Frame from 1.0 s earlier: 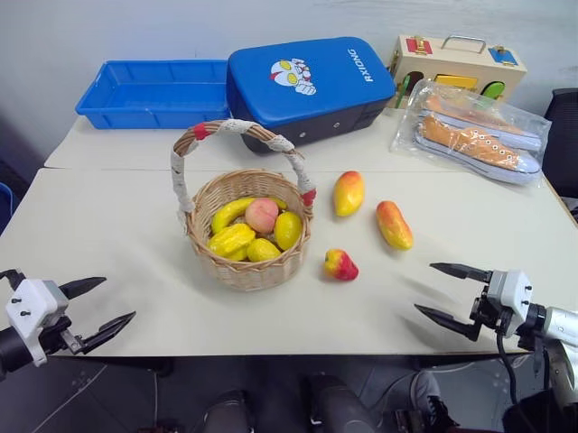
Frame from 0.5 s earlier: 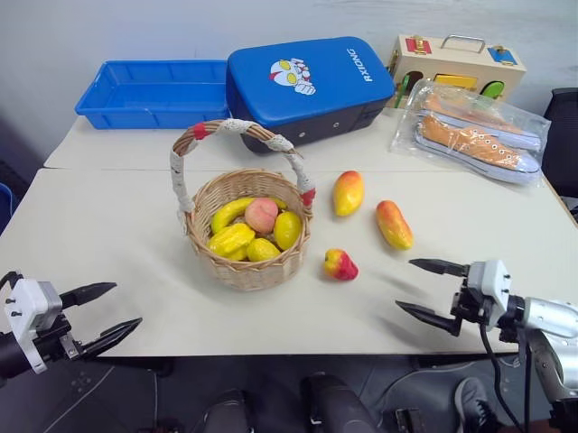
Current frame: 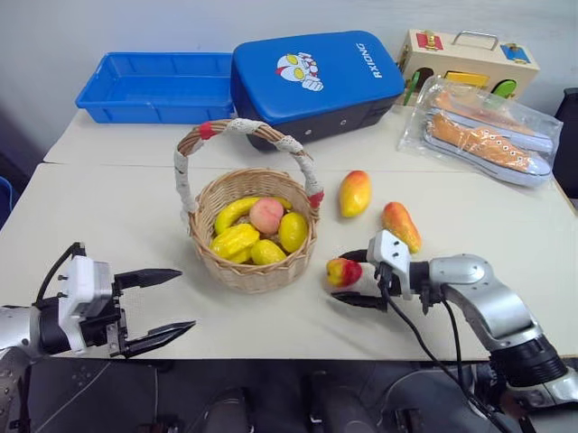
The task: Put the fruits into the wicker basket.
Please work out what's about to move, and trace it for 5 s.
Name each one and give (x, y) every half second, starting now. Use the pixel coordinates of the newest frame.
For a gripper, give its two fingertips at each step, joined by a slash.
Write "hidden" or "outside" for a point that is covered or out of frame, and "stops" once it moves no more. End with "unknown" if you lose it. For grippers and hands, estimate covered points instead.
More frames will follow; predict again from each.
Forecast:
wicker basket: (249, 219) (247, 219) (245, 219) (249, 219) (238, 219) (238, 219) (229, 219) (234, 219) (230, 219) (230, 219) (237, 219)
small red-yellow wax apple: (344, 272) (302, 248) (259, 225) (266, 226) (258, 225) (258, 225) (252, 225) (256, 226) stops
plump yellow-red mango: (355, 193) hidden hidden (353, 193) (340, 191) (344, 189) (337, 177) (353, 198) (272, 241) (241, 247) (240, 247)
elongated orange-yellow papaya: (401, 227) hidden hidden (398, 226) (387, 222) stops
left gripper: (182, 272)/(196, 322) (176, 265)/(193, 312) (169, 258)/(191, 302) (177, 245)/(199, 290) (176, 225)/(197, 271) (148, 187)/(173, 237) (147, 179)/(171, 232) (156, 204)/(174, 260) (151, 246)/(164, 300) (145, 249)/(159, 301) (167, 238)/(181, 293)
right gripper: (339, 257)/(331, 294) (312, 230)/(302, 270) (286, 203)/(274, 247) (349, 226)/(340, 274) (430, 207)/(403, 235) (366, 175)/(340, 188) (345, 176)/(326, 185) (359, 191)/(355, 220) (281, 223)/(281, 266) (266, 204)/(264, 253) (371, 230)/(361, 271)

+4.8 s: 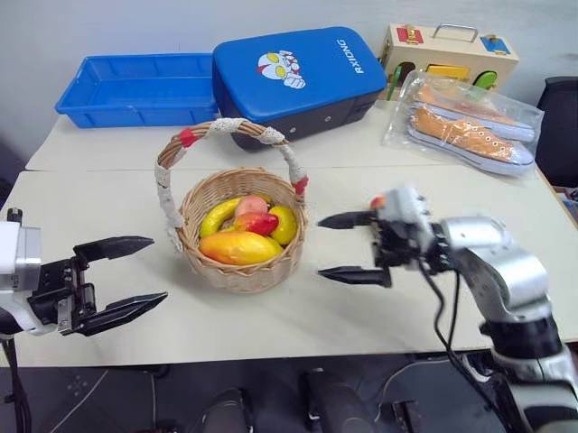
wicker basket: (237, 219) (237, 219) (239, 219) (237, 219) (232, 219) (230, 219) (230, 219) (230, 219) (232, 220) (312, 188) (405, 163)
small red-yellow wax apple: (256, 225) (256, 225) (259, 224) (257, 224) hidden (251, 223) (251, 223) (251, 223) (253, 225) (320, 206) (402, 185)
plump yellow-red mango: (240, 247) (240, 247) (243, 247) (240, 247) (236, 247) (236, 245) (236, 248) (235, 249) (235, 250) (292, 212) (371, 173)
elongated orange-yellow papaya: (388, 221) (387, 221) (391, 222) (387, 221) (306, 212) (241, 202) (213, 217) (207, 221) (209, 220) (281, 184) (385, 156)
left gripper: (154, 241)/(168, 294) (188, 233)/(200, 290) (198, 226)/(208, 284) (192, 229)/(204, 286) (163, 241)/(181, 293) (141, 244)/(165, 292) (144, 226)/(168, 274) (139, 221)/(162, 270) (141, 223)/(164, 273) (174, 217)/(191, 268) (209, 207)/(219, 258)
right gripper: (317, 224)/(317, 272) (452, 240)/(426, 270) (427, 213)/(400, 230) (390, 208)/(371, 222) (307, 203)/(294, 230) (238, 181)/(221, 220) (287, 199)/(288, 247) (285, 179)/(289, 224) (273, 178)/(275, 201) (355, 168)/(353, 177) (448, 159)/(438, 166)

